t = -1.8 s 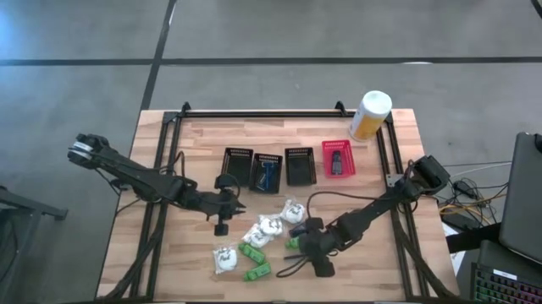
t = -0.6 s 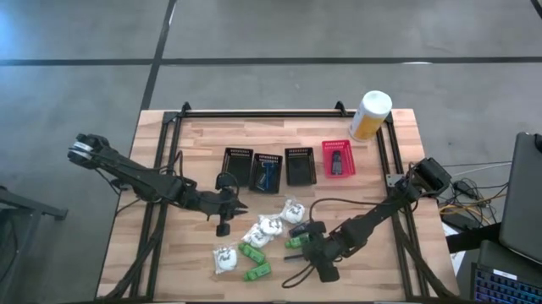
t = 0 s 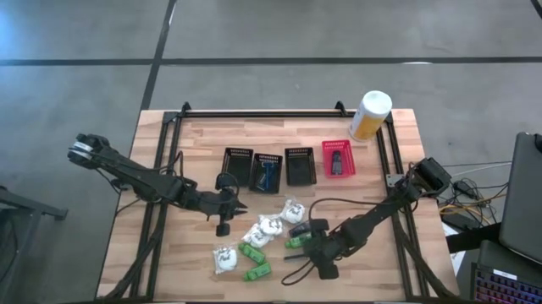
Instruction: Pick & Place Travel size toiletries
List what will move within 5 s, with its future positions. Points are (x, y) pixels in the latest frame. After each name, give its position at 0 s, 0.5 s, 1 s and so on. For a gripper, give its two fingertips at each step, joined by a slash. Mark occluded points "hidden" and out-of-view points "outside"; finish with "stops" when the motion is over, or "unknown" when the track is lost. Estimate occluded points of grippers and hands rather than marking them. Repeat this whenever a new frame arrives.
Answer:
blue disposable razor: (295, 257) (295, 257) (295, 255) (296, 256) (296, 256) (296, 253) (290, 232) (284, 206) (284, 193) stops
robot's left gripper: (247, 207)/(247, 211) (247, 207)/(247, 211) (247, 207)/(247, 211) (247, 207)/(248, 211) (248, 207)/(248, 211) (248, 207)/(248, 211) (248, 207)/(248, 211) (250, 195)/(251, 199) (254, 191)/(255, 195) (260, 186)/(261, 190) (266, 185)/(267, 197)
robot's right gripper: (312, 261)/(310, 247) (310, 263)/(307, 249) (306, 263)/(303, 250) (307, 261)/(305, 251) (306, 257)/(306, 255) (307, 254)/(307, 253) (299, 235)/(299, 234) (292, 201)/(292, 200) (294, 188)/(294, 187) (293, 190)/(293, 190) (292, 192)/(292, 192)

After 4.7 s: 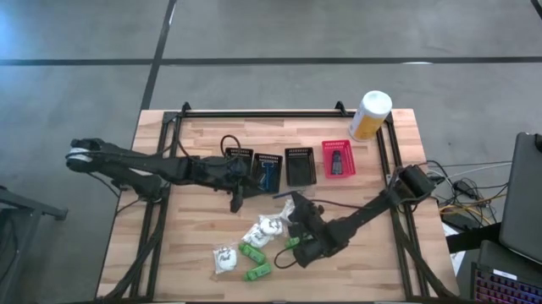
blue disposable razor: (287, 193) (288, 194) (289, 194) (290, 195) (290, 195) (290, 194) (289, 188) (279, 173) (264, 161) (262, 161) (263, 168)
robot's left gripper: (260, 183)/(261, 191) (273, 186)/(274, 197) (284, 190)/(285, 201) (285, 194)/(285, 204) (285, 196)/(285, 201) (285, 196)/(285, 198) (284, 192)/(284, 194) (277, 175)/(278, 176) (261, 166)/(262, 166) (260, 164)/(261, 165) (261, 168)/(263, 169)
robot's right gripper: (293, 191)/(293, 191) (292, 192)/(292, 192) (293, 194)/(292, 194) (293, 194)/(292, 194) (293, 194)/(292, 194) (293, 194)/(292, 194) (294, 203)/(291, 202) (298, 218)/(301, 214) stops

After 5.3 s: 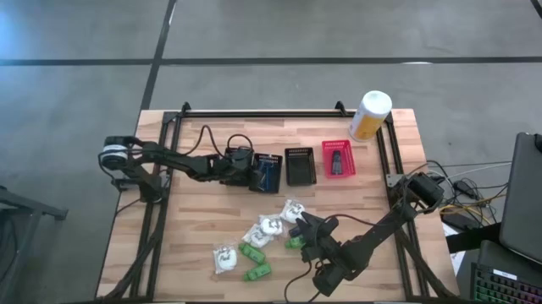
robot's left gripper: (261, 170)/(263, 171) (264, 169)/(267, 171) (265, 174)/(268, 177) (259, 201)/(260, 205) (257, 207)/(259, 212) stops
robot's right gripper: (297, 218)/(302, 212) (297, 218)/(302, 212) (297, 218)/(302, 212) (297, 218)/(302, 212) (297, 218)/(302, 212) (297, 219)/(302, 211) (297, 218)/(302, 212) (297, 219)/(302, 212) (293, 224)/(297, 215) (291, 225)/(293, 214) (301, 233)/(302, 223)

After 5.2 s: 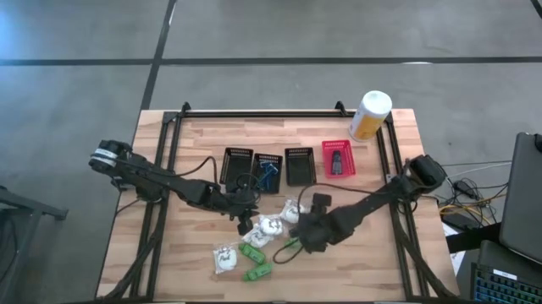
dark toiletry tube: (300, 230) (300, 230) (300, 230) (300, 230) (300, 230) (300, 230) (299, 231) (299, 230) (307, 207) (315, 189) (318, 187)
robot's right gripper: (308, 221)/(309, 212) (305, 231)/(305, 215) (303, 235)/(301, 220) (302, 237)/(300, 225) (301, 235)/(300, 222) (302, 236)/(301, 224) (301, 236)/(300, 228) (301, 231)/(301, 229) (306, 202)/(306, 201) (316, 190)/(317, 189) (318, 190)/(318, 189)

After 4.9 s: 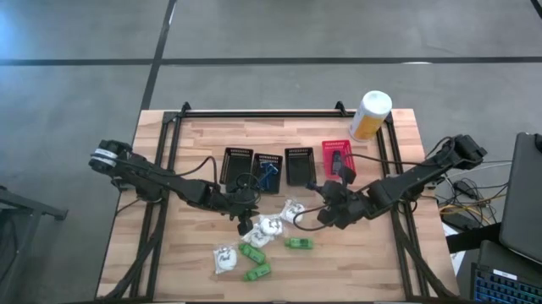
dark toiletry tube: (316, 188) (328, 173) (338, 157) (338, 157) hidden hidden hidden (336, 160) stops
robot's left gripper: (258, 207)/(260, 212) (258, 207)/(260, 212) (258, 207)/(260, 212) (258, 207)/(260, 212) (258, 207)/(260, 212) (258, 207)/(260, 212) (258, 202)/(260, 207) (258, 198)/(260, 203) (254, 179)/(257, 183) (247, 177)/(250, 182) (240, 173)/(243, 178)
robot's right gripper: (318, 190)/(318, 189) (340, 168)/(341, 167) (339, 151)/(340, 151) (340, 144)/(341, 144) (339, 149)/(340, 149) (337, 151)/(342, 149) (332, 150)/(339, 145) (324, 146)/(331, 137) (323, 136)/(331, 126) (317, 130)/(327, 118) (316, 131)/(328, 117)

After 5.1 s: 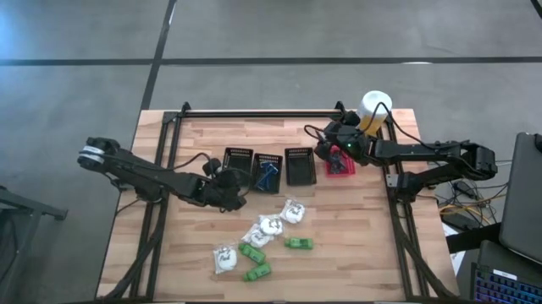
robot's right gripper: (315, 131)/(328, 118) (302, 166)/(307, 152) (306, 193)/(311, 181) (309, 210)/(313, 196) (309, 211)/(313, 195) (308, 205)/(311, 189) (305, 197)/(308, 183) (299, 189)/(302, 175) (300, 184)/(303, 171) (299, 184)/(304, 168) (299, 183)/(304, 166)

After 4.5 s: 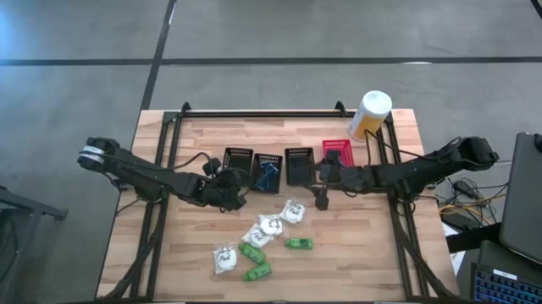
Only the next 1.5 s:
robot's right gripper: (299, 184)/(304, 168) (299, 183)/(304, 166) (300, 175)/(306, 157) (301, 173)/(306, 158)

